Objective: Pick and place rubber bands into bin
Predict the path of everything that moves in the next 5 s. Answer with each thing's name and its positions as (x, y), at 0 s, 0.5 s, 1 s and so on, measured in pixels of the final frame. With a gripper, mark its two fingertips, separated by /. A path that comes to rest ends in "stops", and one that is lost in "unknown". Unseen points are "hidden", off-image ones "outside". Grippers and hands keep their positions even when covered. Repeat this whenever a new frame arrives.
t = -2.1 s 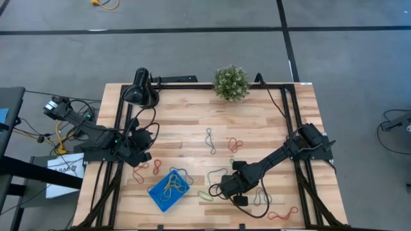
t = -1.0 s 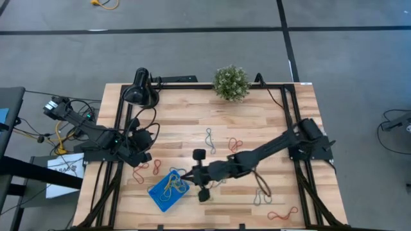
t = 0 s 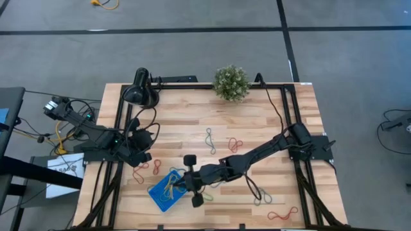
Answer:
robot's right gripper: (173, 184)/(173, 184) (177, 185)/(177, 184) (180, 183)/(179, 177) (232, 194)/(233, 190) (277, 218)/(278, 213) (280, 217)/(281, 212) (288, 220)/(289, 215) (280, 220)/(282, 215) (281, 220)/(282, 215) (279, 219)/(280, 214) (280, 216)/(280, 216)

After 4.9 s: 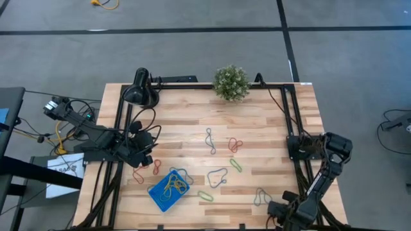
long red rubber band: hidden hidden (200, 185) (179, 187) (168, 190) (169, 189) (172, 187) stops
robot's left gripper: (157, 139)/(158, 143) (157, 139)/(158, 143) (159, 139)/(160, 144) (159, 139)/(160, 144) (159, 139)/(160, 144) (159, 139)/(160, 143) (155, 150)/(157, 154) (141, 160)/(142, 165) (139, 161)/(139, 165) (138, 158)/(138, 163) (144, 166)/(145, 170)
robot's right gripper: (280, 217)/(280, 215) (263, 207)/(263, 207) (215, 181)/(215, 181) (181, 182)/(181, 182) (167, 189)/(167, 189) (170, 188)/(170, 187) (169, 192)/(170, 186) stops

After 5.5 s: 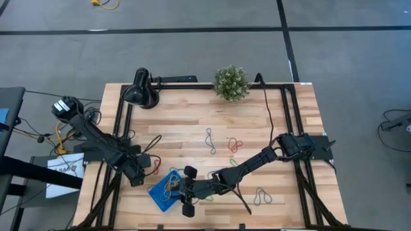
red rubber band: hidden hidden hidden (156, 174) (163, 181) (169, 187) stops
robot's left gripper: (143, 166)/(144, 170) (147, 166)/(147, 166) (152, 173)/(152, 173) (157, 178)/(157, 178) (162, 184)/(162, 184) (165, 187)/(165, 187) (164, 187)/(164, 187) (167, 183)/(167, 187) (151, 157)/(152, 163) (149, 162)/(150, 167) (153, 164)/(154, 169)
robot's right gripper: (170, 197)/(171, 191) (171, 198)/(171, 192) (172, 201)/(173, 195) (184, 205)/(184, 200) (193, 206)/(194, 201) (192, 204)/(193, 198) (194, 209)/(195, 203) stops

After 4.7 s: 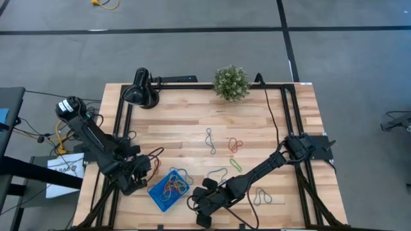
small twisted red rubber band: (157, 167) (157, 167) (157, 167) (157, 167) (158, 168) (161, 170) (162, 169) hidden hidden hidden (170, 189)
robot's left gripper: (150, 163)/(151, 168) (154, 162)/(156, 167) (157, 165)/(158, 170) (158, 165)/(158, 170) (159, 166)/(159, 167) (164, 172)/(164, 172) (164, 172)/(164, 172) (168, 187)/(168, 187) (170, 188)/(170, 190) (174, 189)/(174, 193) (160, 173)/(160, 175)
robot's right gripper: (194, 209)/(195, 204) (195, 210)/(195, 205) (195, 211)/(195, 205) (195, 211)/(196, 205) (195, 211)/(196, 205) (195, 211)/(196, 205) (195, 211)/(195, 205) (195, 211)/(195, 205) (194, 210)/(195, 205) (195, 205)/(195, 200) (220, 173)/(220, 168)

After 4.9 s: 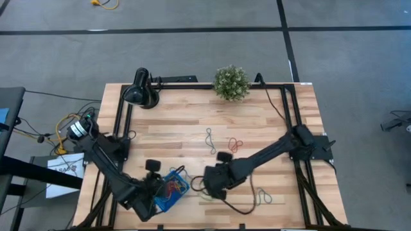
looped red rubber band: (235, 145) (235, 145) (235, 145) hidden hidden hidden hidden hidden (211, 150) (194, 172) (178, 185)
robot's left gripper: (164, 178)/(163, 180) (147, 169)/(147, 171) (143, 156)/(143, 158) stops
robot's right gripper: (215, 179)/(216, 173) (230, 154)/(232, 148) (230, 152)/(232, 148) (230, 153)/(232, 149) (228, 146)/(230, 142) (229, 148)/(231, 144) (226, 150)/(229, 146) (225, 148)/(226, 148) (214, 147)/(215, 147) (201, 173)/(201, 173) (170, 194)/(170, 194)

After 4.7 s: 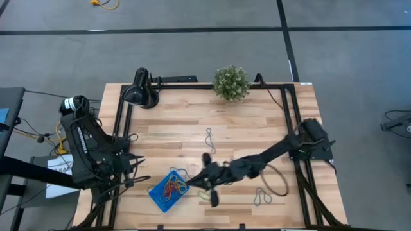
looped red rubber band: (186, 182) (172, 187) (170, 187) (171, 187) (171, 188) stops
robot's left gripper: (144, 156)/(144, 159) (144, 156)/(144, 158) (144, 156)/(144, 158) (144, 156)/(144, 158) (144, 156)/(144, 158) (144, 156)/(144, 158) (144, 166)/(145, 168) (145, 182)/(145, 187) (146, 182)/(148, 188) (148, 180)/(149, 186) (149, 180)/(151, 186)
robot's right gripper: (186, 183)/(186, 183) (168, 193)/(168, 193) (171, 190)/(171, 190) (171, 189)/(171, 189) (162, 190)/(162, 190) (166, 191)/(166, 190) stops

